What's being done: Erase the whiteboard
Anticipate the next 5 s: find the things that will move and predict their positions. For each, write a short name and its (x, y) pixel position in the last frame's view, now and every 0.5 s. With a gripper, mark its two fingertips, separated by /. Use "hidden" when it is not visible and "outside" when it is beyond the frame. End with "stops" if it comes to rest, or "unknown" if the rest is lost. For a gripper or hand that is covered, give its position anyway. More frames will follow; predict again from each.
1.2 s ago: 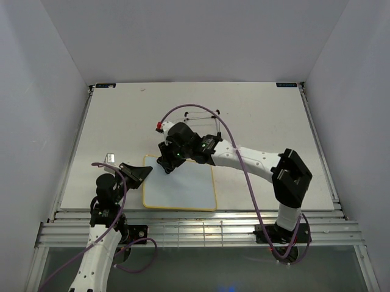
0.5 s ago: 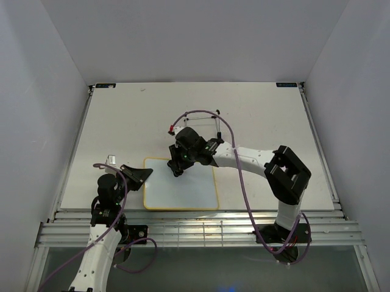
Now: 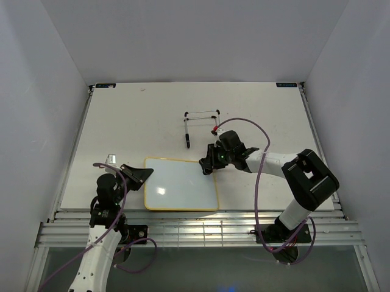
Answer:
yellow-framed whiteboard: (181, 184) (177, 182) (177, 184) (178, 177) (182, 153) (207, 115) (212, 103) (210, 107) (210, 111) (206, 114) (203, 118)
black bone-shaped eraser: (206, 167) (223, 167) (252, 175) stops
robot's left gripper: (151, 169)/(151, 169) (147, 166)/(148, 165) (151, 164)/(152, 164) (153, 155)/(154, 155) (157, 133)/(157, 133) (182, 93)/(183, 93) (192, 80)/(192, 80) (191, 86)/(191, 86) (186, 95)/(187, 95) (180, 102)/(180, 102) (176, 109)/(176, 109)
robot's right gripper: (204, 166)/(208, 166) (218, 166)/(222, 165) (249, 174)/(254, 174) (248, 176)/(261, 176) (254, 156)/(276, 157) (256, 160)/(278, 159) (257, 165)/(278, 163) (257, 166)/(277, 163) (254, 168)/(273, 164) (254, 166)/(273, 160) (253, 167)/(272, 160)

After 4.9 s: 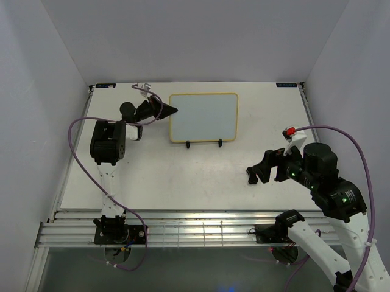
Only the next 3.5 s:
robot's left gripper: (176, 109)/(176, 109) (174, 112)/(175, 113) (171, 114)/(175, 120) (158, 113)/(164, 117) (133, 95)/(148, 92) (103, 138)/(125, 136) (95, 154)/(119, 151) (95, 155)/(119, 151)
robot's right gripper: (253, 167)/(272, 160) (253, 167)/(272, 161) (253, 168)/(272, 161) (253, 168)/(272, 162) (264, 155)/(286, 154) (282, 153)/(307, 154) (288, 160)/(314, 161) (287, 162)/(313, 162)

